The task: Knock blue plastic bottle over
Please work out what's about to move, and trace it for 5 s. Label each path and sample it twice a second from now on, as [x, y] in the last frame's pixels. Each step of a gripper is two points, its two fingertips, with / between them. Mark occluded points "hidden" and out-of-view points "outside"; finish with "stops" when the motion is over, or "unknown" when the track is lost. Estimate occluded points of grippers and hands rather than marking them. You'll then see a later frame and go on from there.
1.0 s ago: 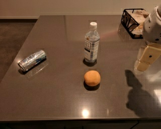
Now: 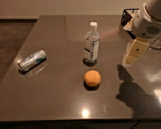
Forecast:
clear plastic bottle with blue and white label: [92, 44] [92, 44] [92, 44] [92, 44] [92, 44] [92, 44] [92, 44] [91, 44] [91, 43] [91, 43] [95, 40]
robot gripper: [126, 66]/[125, 58] [117, 63]/[117, 55] [109, 61]/[110, 53] [102, 59]/[103, 52] [97, 56]/[98, 49] [92, 53]/[94, 46] [89, 51]/[91, 45] [87, 51]/[89, 44] [86, 48]/[88, 44] [86, 47]/[88, 43] [89, 43]/[91, 40]

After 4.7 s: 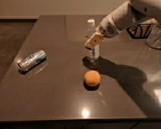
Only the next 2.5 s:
clear plastic bottle with blue and white label: [92, 42] [96, 39] [97, 39] [95, 41] [91, 43] [89, 44]
robot gripper: [87, 46]/[88, 42] [91, 42]/[92, 39] [92, 42]/[92, 39] [90, 45]/[90, 41] [85, 48]/[86, 44] [83, 50]/[84, 46]

